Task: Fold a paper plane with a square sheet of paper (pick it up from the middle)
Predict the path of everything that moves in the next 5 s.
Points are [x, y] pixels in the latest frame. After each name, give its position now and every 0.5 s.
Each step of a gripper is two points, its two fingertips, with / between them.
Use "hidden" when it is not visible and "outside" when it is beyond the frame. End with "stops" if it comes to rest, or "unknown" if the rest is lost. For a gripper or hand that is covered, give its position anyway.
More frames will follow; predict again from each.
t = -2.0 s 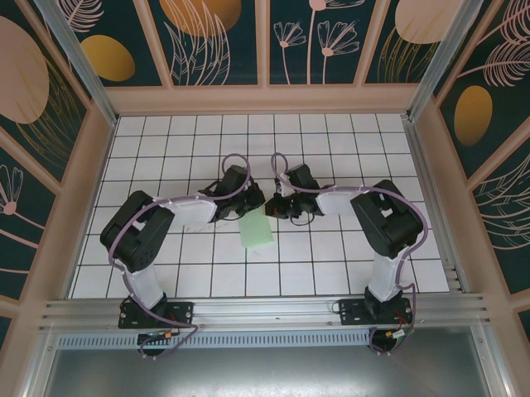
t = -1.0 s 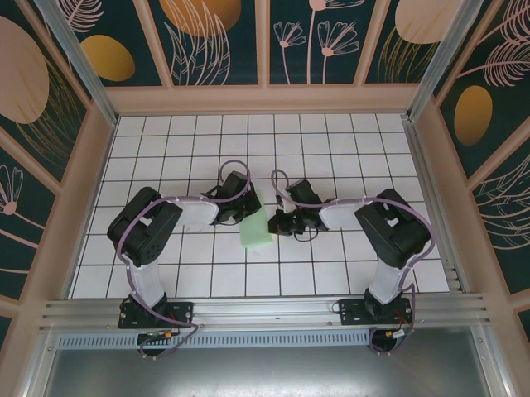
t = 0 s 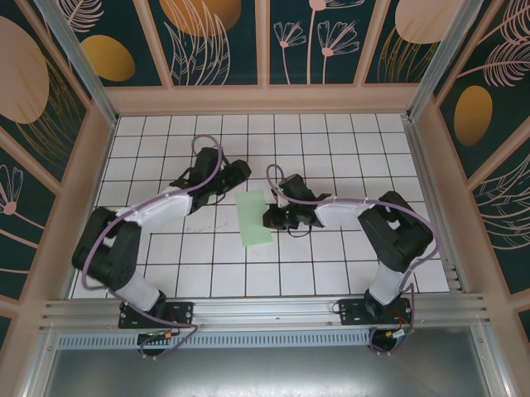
robot's left gripper: [234, 179]/[247, 170] [206, 213]/[227, 198] [199, 217]/[219, 202] [198, 221]/[218, 206] [194, 222]/[214, 206] [196, 224]/[216, 209] [212, 233]/[223, 222] [225, 239]/[236, 229] [228, 237]/[239, 229] [233, 237]/[244, 229] [236, 235]/[246, 228]
robot's right gripper: [264, 224]/[264, 224] [264, 226]/[264, 226] [249, 205]/[259, 208] [250, 199]/[270, 200] [246, 196]/[268, 196] [242, 200]/[262, 200] [246, 198]/[264, 200] stops

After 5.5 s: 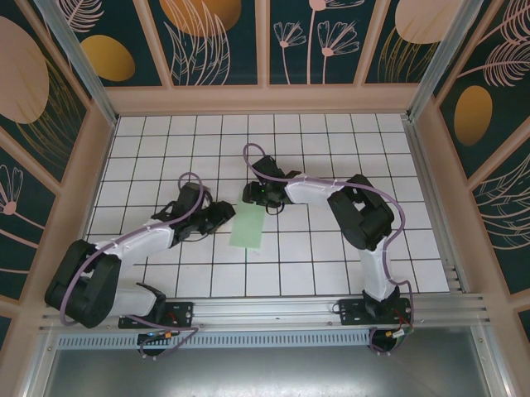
light green folded paper: [249, 220] [250, 227] [244, 239] [253, 227] [267, 209] stops
robot's left gripper: [225, 221]/[234, 213] [197, 227]/[212, 212] [185, 229]/[203, 210] [185, 228]/[203, 209] [186, 229]/[205, 211] [188, 230]/[206, 211] [189, 230]/[207, 211] [192, 229]/[209, 210] [194, 227]/[211, 209] stops
robot's right gripper: [249, 197]/[264, 200] [245, 214]/[266, 211] [234, 232]/[254, 226] [244, 219]/[264, 215] [248, 213]/[268, 207] [251, 225]/[271, 219] [258, 223]/[272, 219] stops

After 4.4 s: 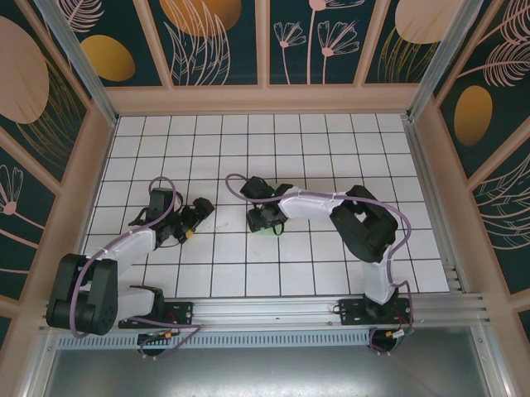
robot's left gripper: [195, 228]/[212, 210] [197, 230]/[213, 212] [197, 230]/[213, 212] [198, 229]/[214, 212] [210, 222]/[222, 208] [242, 209]/[249, 201] [247, 211]/[254, 204] [229, 204]/[236, 196] [230, 206]/[237, 197] stops

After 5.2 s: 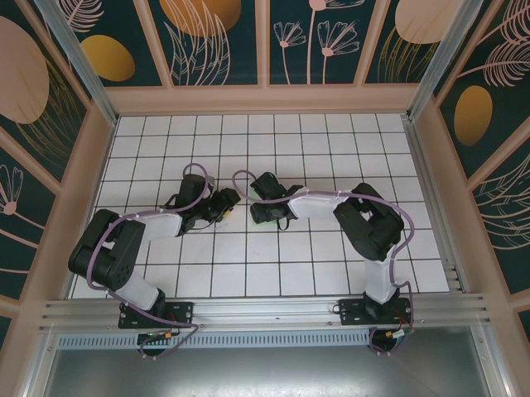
light green folded paper: [265, 199] [264, 199] [266, 201] [269, 204] [270, 208] [271, 212] stops
robot's left gripper: [232, 208]/[240, 199] [232, 208]/[240, 199] [232, 208]/[240, 199] [231, 208]/[239, 199] [224, 208]/[234, 197] [222, 209]/[234, 196] [221, 210]/[235, 196] [218, 212]/[235, 196] stops
robot's right gripper: [260, 216]/[273, 211] [262, 213]/[272, 210] [261, 212]/[272, 210] [259, 215]/[273, 211] [264, 229]/[282, 222] [268, 230]/[285, 223] [278, 229]/[297, 225] [267, 235]/[287, 232] [262, 231]/[283, 225] stops

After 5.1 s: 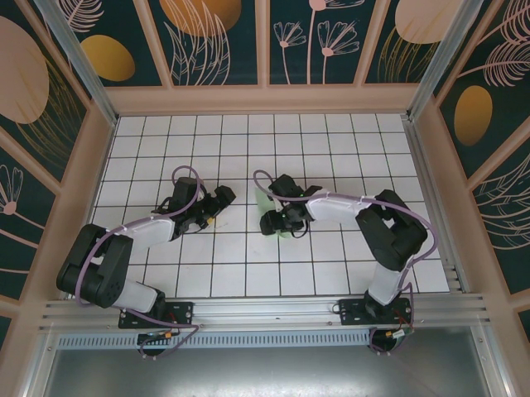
robot's left gripper: [216, 213]/[233, 197] [221, 212]/[236, 196] [249, 210]/[257, 200] [260, 207]/[266, 200] [264, 207]/[267, 204] [263, 211]/[263, 211] [260, 213]/[261, 213] [255, 221]/[261, 218] [259, 230]/[264, 227] [262, 234]/[265, 232] [267, 225]/[271, 221]
robot's right gripper: [267, 230]/[283, 227] [268, 229]/[283, 227] [269, 228]/[283, 227] [269, 228]/[283, 227] [266, 226]/[282, 226] [274, 202]/[284, 204] [276, 210]/[279, 211] stops

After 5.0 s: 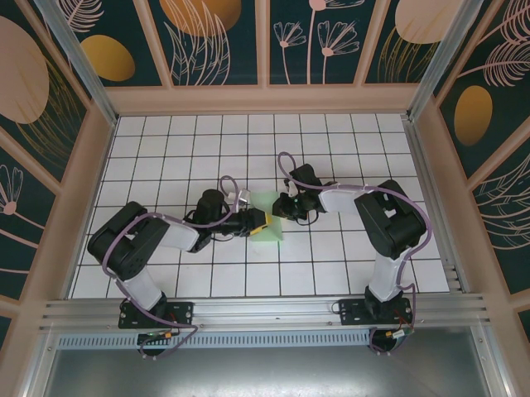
robot's left gripper: [267, 225]/[271, 221] [269, 222]/[275, 216] [260, 229]/[265, 225] [259, 232]/[263, 229] [261, 231]/[265, 228] [261, 232]/[265, 228] [260, 235]/[264, 231] [263, 231]/[266, 227] [265, 228]/[270, 223] [266, 225]/[272, 219] [268, 223]/[275, 215]
robot's right gripper: [274, 213]/[278, 214] [273, 213]/[278, 214] [273, 207]/[275, 208] [268, 227]/[268, 227] [268, 231]/[268, 231] [269, 225]/[270, 225] [265, 224]/[265, 224] [265, 226]/[265, 226] [268, 219]/[269, 220] [274, 218]/[277, 219] [284, 215]/[289, 217]

